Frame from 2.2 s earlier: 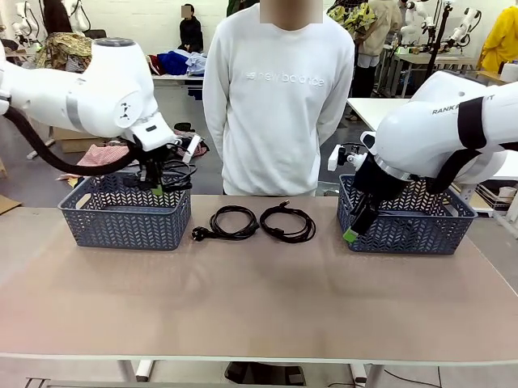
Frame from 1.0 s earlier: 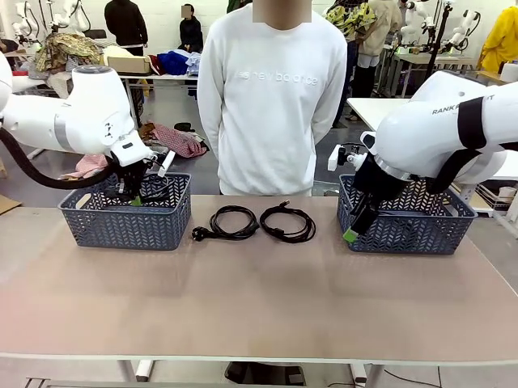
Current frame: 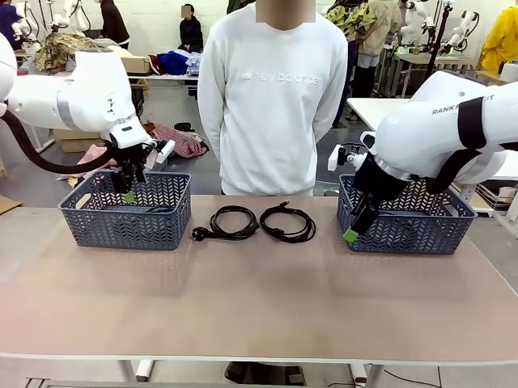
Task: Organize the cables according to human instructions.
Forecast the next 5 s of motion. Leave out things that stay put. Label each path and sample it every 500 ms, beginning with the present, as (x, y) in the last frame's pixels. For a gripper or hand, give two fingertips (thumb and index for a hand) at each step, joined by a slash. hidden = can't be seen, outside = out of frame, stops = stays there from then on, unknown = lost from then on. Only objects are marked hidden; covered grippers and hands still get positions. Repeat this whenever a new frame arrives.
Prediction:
hand on the left: outside outside outside outside outside outside outside outside outside (155, 188)/(150, 203) (145, 179)/(134, 193)
robot's left gripper: (129, 200)/(142, 181) (128, 196)/(141, 177) (133, 196)/(146, 177) (160, 198)/(167, 177) (181, 223)/(184, 199) (185, 236)/(188, 210) (185, 235)/(188, 210) (185, 235)/(188, 210) (185, 235)/(188, 210) (185, 235)/(188, 210) (190, 232)/(195, 206)

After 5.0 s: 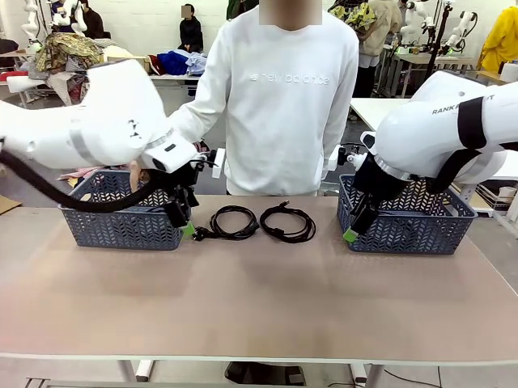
hand on the left: (145, 179)/(134, 193) (146, 179)/(136, 194) (148, 178)/(138, 195) (149, 177)/(139, 196) (150, 177)/(140, 196) (151, 177)/(141, 196) stops
robot's left gripper: (190, 232)/(195, 206) (212, 221)/(217, 197) (224, 223)/(228, 202) (226, 223)/(229, 203) (226, 226)/(230, 205) (225, 231)/(230, 214) (226, 239)/(231, 222) (227, 243)/(232, 226) (228, 245)/(232, 229) (229, 246)/(233, 231) (230, 245)/(233, 235)

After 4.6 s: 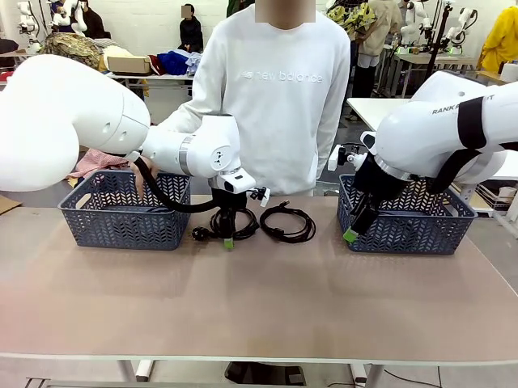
black power cord with plug: (228, 224) (228, 224) (228, 226) (227, 220) (226, 210) (224, 187) (206, 164) (177, 164) (148, 175) (142, 188) (144, 214)
hand on the left: (153, 179)/(141, 199) (155, 179)/(144, 199) (156, 179)/(148, 200) (166, 174)/(158, 190) (180, 165)/(171, 173) outside outside outside outside outside outside
robot's left gripper: (229, 246)/(233, 232) (230, 244)/(232, 235) (230, 240)/(231, 238) (228, 241)/(229, 239) (227, 230)/(227, 227) (226, 197)/(227, 194) (214, 170)/(215, 167) (172, 169)/(173, 166) (148, 184)/(149, 181) (140, 196)/(142, 192) (140, 203)/(143, 196)

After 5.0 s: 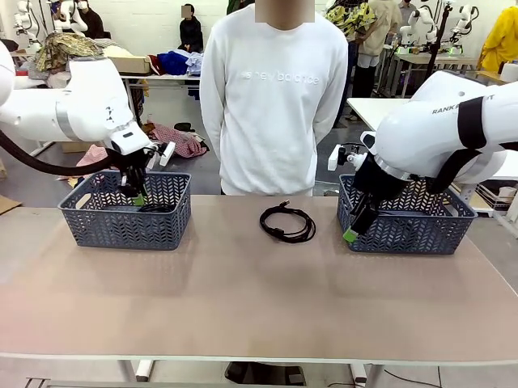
robot's left gripper: (140, 203)/(143, 196) (134, 203)/(143, 187) (133, 197)/(143, 179) (136, 196)/(146, 179) (137, 196)/(147, 179) (171, 195)/(174, 179) (189, 215)/(189, 196) (196, 224)/(195, 203) stops

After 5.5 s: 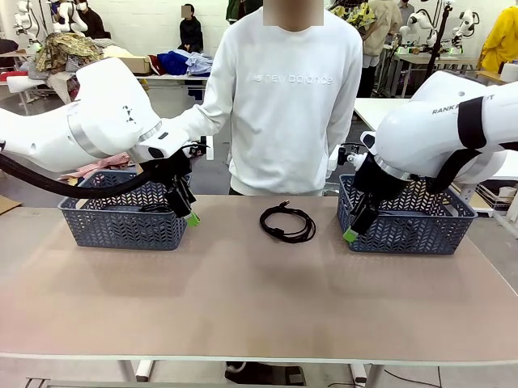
hand on the left: (147, 167)/(139, 184) (141, 163)/(132, 181) (138, 162)/(127, 180) (138, 164)/(128, 180) (139, 165)/(130, 179) (141, 166)/(133, 179) (143, 167)/(136, 180) (145, 168)/(138, 181) (146, 169)/(139, 183) stops
robot's left gripper: (194, 222)/(193, 201) (194, 216)/(198, 194) (216, 203)/(231, 182) (238, 205)/(256, 187) (238, 205)/(256, 186) (239, 206)/(258, 188) (248, 214)/(271, 200) (252, 219)/(277, 208) (252, 227)/(278, 217) (251, 228)/(276, 219) (249, 231)/(274, 222)

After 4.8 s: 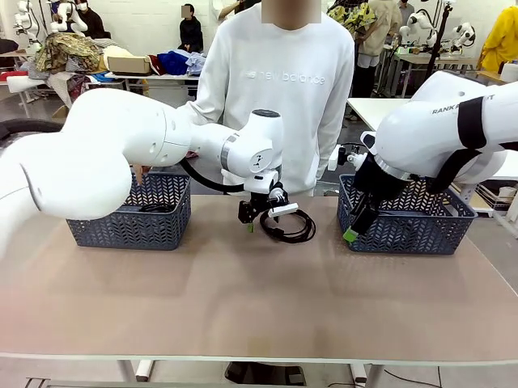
coiled black cable: (287, 224) (287, 224) (285, 224) (281, 224) (273, 208) (249, 174) (212, 163) (174, 169) (144, 176) (146, 189) (148, 202)
hand on the left: (146, 171)/(139, 185) (147, 174)/(140, 187) (148, 176)/(139, 190) (148, 177)/(138, 192) outside (219, 179)/(215, 183) outside outside outside outside outside
robot's left gripper: (251, 229)/(276, 221) (250, 232)/(271, 225) (255, 232)/(264, 229) (257, 230)/(260, 229) (253, 221)/(256, 219) (235, 190)/(237, 188) (190, 176)/(192, 173) (146, 183)/(147, 180) (132, 195)/(133, 192) (137, 195)/(138, 193) (134, 202)/(139, 191)

